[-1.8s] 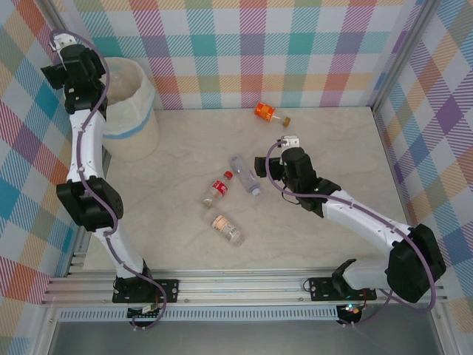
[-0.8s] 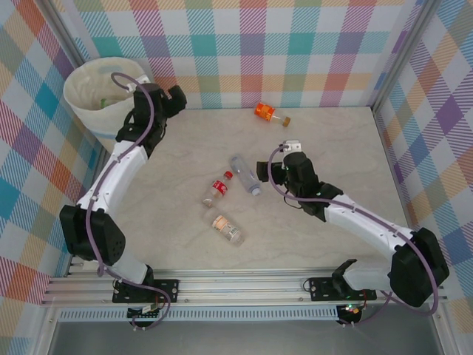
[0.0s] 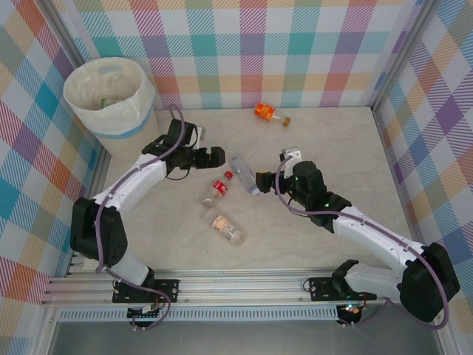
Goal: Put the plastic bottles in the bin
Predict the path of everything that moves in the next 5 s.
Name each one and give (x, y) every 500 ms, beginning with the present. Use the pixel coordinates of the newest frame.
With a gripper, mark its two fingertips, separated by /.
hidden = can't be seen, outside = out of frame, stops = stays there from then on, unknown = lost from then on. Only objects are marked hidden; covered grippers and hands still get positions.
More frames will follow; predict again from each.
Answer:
red-label cola bottle: (217, 189) (217, 189) (216, 189) (217, 186) (212, 176) (202, 159) (181, 137) (159, 116) (128, 93) (89, 73) (81, 82)
robot's left gripper: (198, 161)/(222, 159) (206, 187)/(229, 192) (207, 186)/(224, 194) (211, 186)/(224, 191) (206, 175)/(219, 178) (199, 160)/(212, 160) (187, 144)/(201, 142) (162, 122)/(177, 117) (123, 99)/(139, 90) (80, 79)/(94, 66) (73, 90)/(82, 75)
robot's right gripper: (259, 172)/(284, 166) (253, 176)/(277, 168) (252, 178)/(275, 168) (250, 180)/(272, 169) (244, 184)/(263, 171) (236, 182)/(253, 169) (223, 175)/(240, 162) (221, 167)/(240, 154) (224, 165)/(243, 153) stops

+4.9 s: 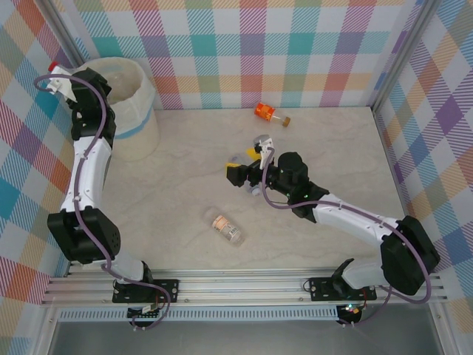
red-label cola bottle: (81, 82) hidden hidden hidden hidden (93, 106) stops
clear bottle with white cap: (245, 175) (245, 175) (245, 175) (245, 175) (245, 175) (245, 175) (244, 174) (237, 171) (223, 171) (204, 157) (175, 133)
robot's left gripper: (75, 90)/(85, 75) (66, 97)/(82, 70) (70, 106)/(87, 80) (105, 119)/(123, 95) (142, 142)/(162, 124) (168, 167)/(188, 154) (172, 171)/(192, 158) (183, 169)/(200, 156) (205, 165)/(220, 154) (212, 155)/(220, 148) (163, 114)/(175, 108)
robot's right gripper: (226, 164)/(246, 152) (231, 164)/(251, 153) (233, 166)/(254, 155) (242, 174)/(266, 164) (244, 186)/(266, 176) (245, 196)/(267, 188) (243, 192)/(262, 184) (243, 189)/(254, 184) (222, 186)/(229, 180) (217, 187)/(228, 176) (245, 143)/(265, 134)

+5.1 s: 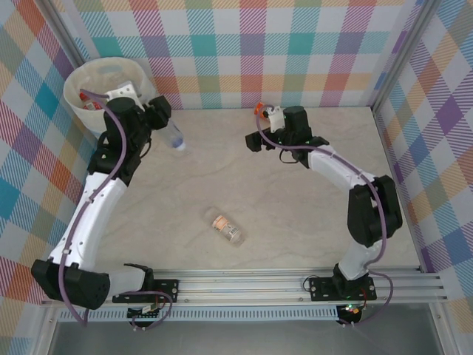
clear bottle with white cap: (162, 123) hidden (94, 146) (106, 163) (105, 169) (103, 173) (102, 175) stops
orange-label bottle: (271, 115) (271, 115) (271, 115) (270, 116) (266, 119) (251, 127) (229, 140) (220, 141) (123, 78) (110, 86) (103, 91)
robot's left gripper: (147, 106)/(162, 100) (78, 89)/(96, 81) (58, 73)/(78, 65) (76, 83)/(100, 71) (97, 91)/(122, 74) (173, 122)/(192, 108) (209, 132)/(223, 119) (220, 136)/(228, 128) (118, 73)/(131, 63) (76, 72)/(100, 51) (69, 102)/(94, 78)
robot's right gripper: (248, 137)/(269, 129) (256, 122)/(275, 113) (259, 113)/(278, 104) (269, 127)/(283, 119) (269, 129)/(275, 125) (252, 137)/(259, 133) (229, 160)/(235, 157) (222, 164)/(229, 160) (238, 159)/(255, 148) (246, 163)/(265, 154) (247, 163)/(266, 154)

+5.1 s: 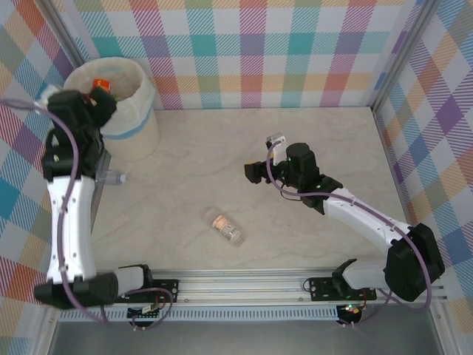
orange-label bottle: (101, 92) (97, 97) (96, 101) (99, 106) hidden hidden hidden (104, 109) stops
clear bottle with peach label: (225, 226) (225, 226) (225, 226) (205, 203) (131, 116) (107, 81) (115, 83) (124, 84) stops
robot's left gripper: (78, 121)/(101, 95) (186, 216)/(210, 203) (209, 233)/(232, 220) (203, 201)/(216, 194) (92, 89)/(106, 76) (80, 71)/(95, 51) (57, 86)/(77, 60) (62, 143)/(82, 114) (96, 208)/(103, 181) (96, 201)/(99, 177) (97, 182)/(99, 160)
robot's right gripper: (246, 164)/(267, 155) (258, 172)/(282, 168) (258, 188)/(281, 186) (259, 186)/(283, 184) (256, 177)/(279, 175) (256, 174)/(279, 173) (256, 173)/(280, 172) (253, 175)/(277, 171) (251, 174)/(275, 169) (255, 170)/(279, 164) (253, 166)/(277, 160)

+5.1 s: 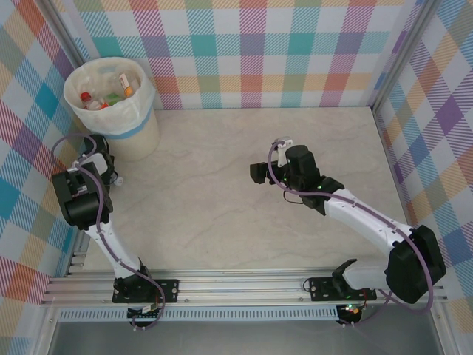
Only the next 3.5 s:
clear bottle with white cap: (100, 177) (85, 132) (70, 87) (73, 71) (87, 74) (96, 78) (95, 81) (94, 84)
robot's left gripper: (101, 188)/(103, 167) (100, 187)/(103, 175) (60, 97)/(66, 85) (63, 67)/(79, 43) (46, 78)/(68, 53) (88, 123)/(112, 102) (122, 204)/(145, 190) (140, 184)/(164, 178)
robot's right gripper: (253, 166)/(277, 160) (254, 167)/(278, 161) (254, 165)/(278, 159) (257, 163)/(282, 158) (261, 164)/(286, 160) (301, 170)/(329, 171) (315, 186)/(340, 187) (313, 173)/(337, 173)

